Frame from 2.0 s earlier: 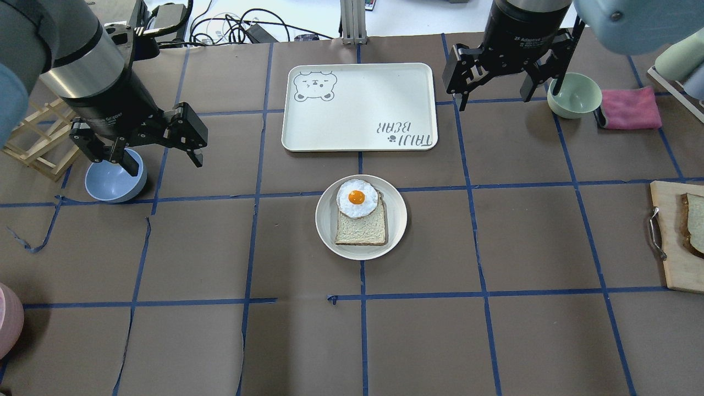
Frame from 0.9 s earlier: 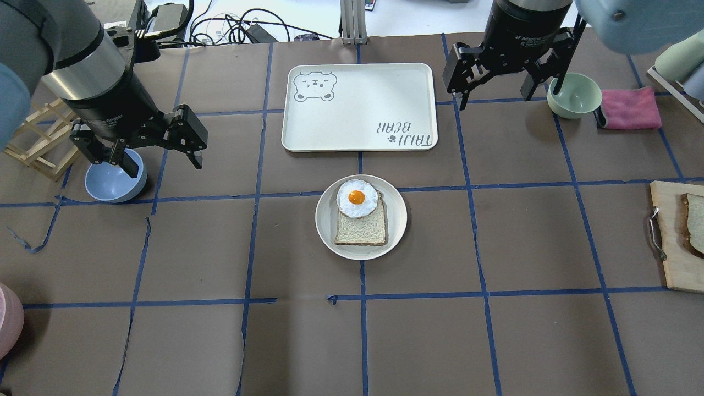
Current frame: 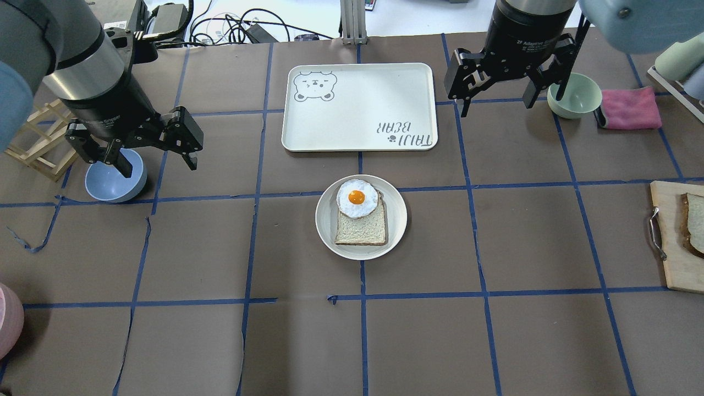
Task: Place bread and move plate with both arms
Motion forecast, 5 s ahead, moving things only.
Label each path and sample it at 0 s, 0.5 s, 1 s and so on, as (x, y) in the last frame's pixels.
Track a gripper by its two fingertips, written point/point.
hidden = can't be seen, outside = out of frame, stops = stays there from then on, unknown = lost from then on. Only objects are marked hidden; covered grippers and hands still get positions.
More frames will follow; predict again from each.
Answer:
robot's right gripper: (463, 112)/(523, 104) (464, 115)/(524, 108) (525, 125)/(585, 120) (622, 156)/(680, 154) (666, 181)/outside (681, 211)/outside (680, 218)/outside (679, 221)/outside (682, 222)/(703, 222) (681, 224)/(700, 224) (690, 223)/(696, 223)

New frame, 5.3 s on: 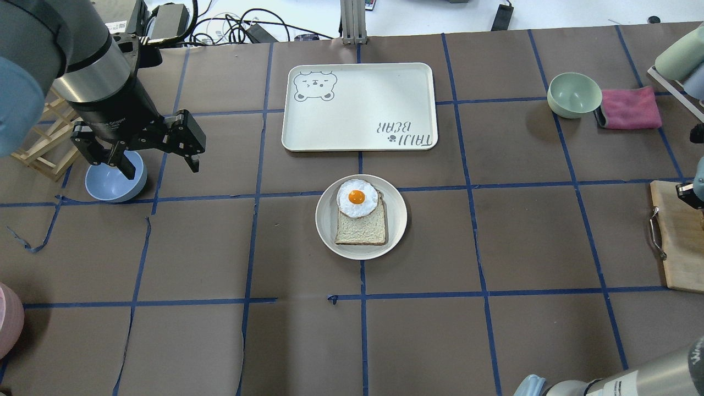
bread slice with dark crust: hidden hidden hidden (671, 195) (565, 179) (452, 183) (384, 198) (375, 207) (376, 212) (375, 214) (366, 212)
robot's right gripper: outside outside outside (690, 179)/(691, 179) (570, 159)/(571, 159) (435, 161)/(436, 161) (371, 181)/(372, 181) (366, 191)/(367, 191) (366, 195)/(367, 195) (365, 200)/(366, 200) (351, 194)/(353, 194)

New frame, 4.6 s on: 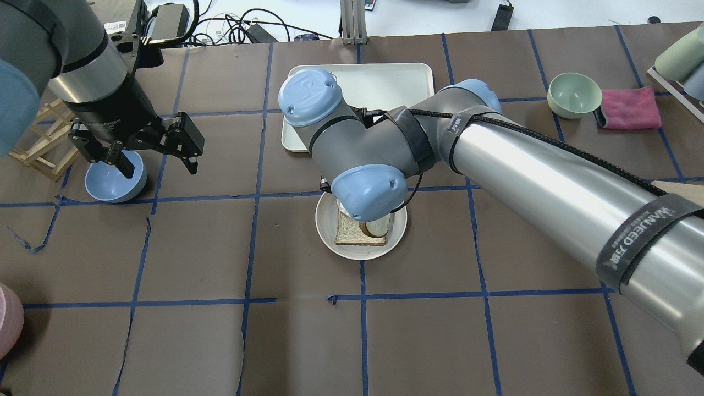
bread slice with dark crust: (375, 215) (364, 211) (357, 209) (357, 209) (357, 209) (357, 209) (357, 209) (357, 209) (357, 209) (358, 208) (356, 197)
robot's left gripper: (135, 174)/(193, 170) (135, 174)/(193, 170) (138, 178)/(196, 174) (141, 183)/(198, 179) (155, 178)/(208, 173) (219, 168)/(263, 166) (274, 185)/(304, 184) (294, 205)/(318, 204) (305, 214)/(325, 214) (314, 215)/(323, 215) (318, 204)/(319, 204)
robot's right gripper: (364, 200)/(365, 200) (344, 189)/(353, 190) (334, 174)/(373, 172) (405, 137)/(451, 129) (450, 120)/(501, 110) (456, 117)/(512, 107) (456, 135)/(512, 125) (458, 139)/(514, 129) (458, 139)/(514, 130) (460, 141)/(516, 131) (458, 145)/(513, 136)

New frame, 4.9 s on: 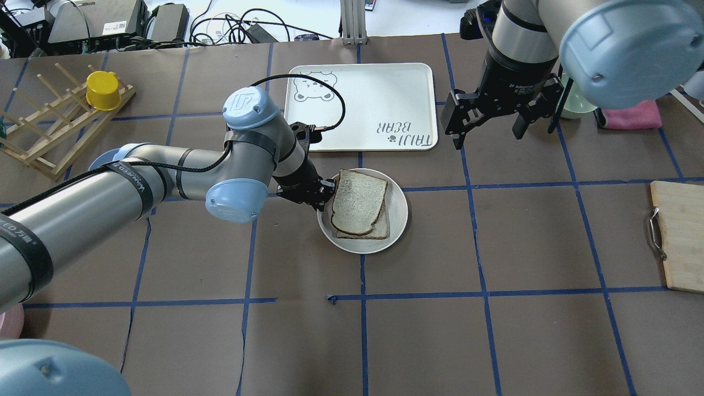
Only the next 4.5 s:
bread slice with dark crust: (359, 202) (348, 178) (335, 137) (334, 108) (347, 98) (358, 104) stops
round white plate: (362, 211) (352, 186) (340, 146) (339, 116) (351, 105) (362, 111) stops
square bread slice: (363, 211) (354, 187) (342, 148) (341, 118) (353, 107) (363, 112) stops
robot's left gripper: (319, 208)/(321, 208) (310, 188)/(311, 187) (293, 153)/(295, 152) (295, 117)/(296, 116) (310, 105)/(311, 105) (323, 112)/(326, 111) (309, 109)/(332, 103) (264, 96)/(300, 89) (208, 95)/(253, 91) (173, 128)/(224, 126)
robot's right gripper: (458, 145)/(513, 136) (461, 143)/(516, 134) (459, 137)/(514, 128) (458, 137)/(513, 128) (458, 137)/(513, 128) (458, 137)/(513, 128) (458, 138)/(513, 128) (458, 138)/(513, 128) (458, 122)/(512, 112) (457, 117)/(512, 108)

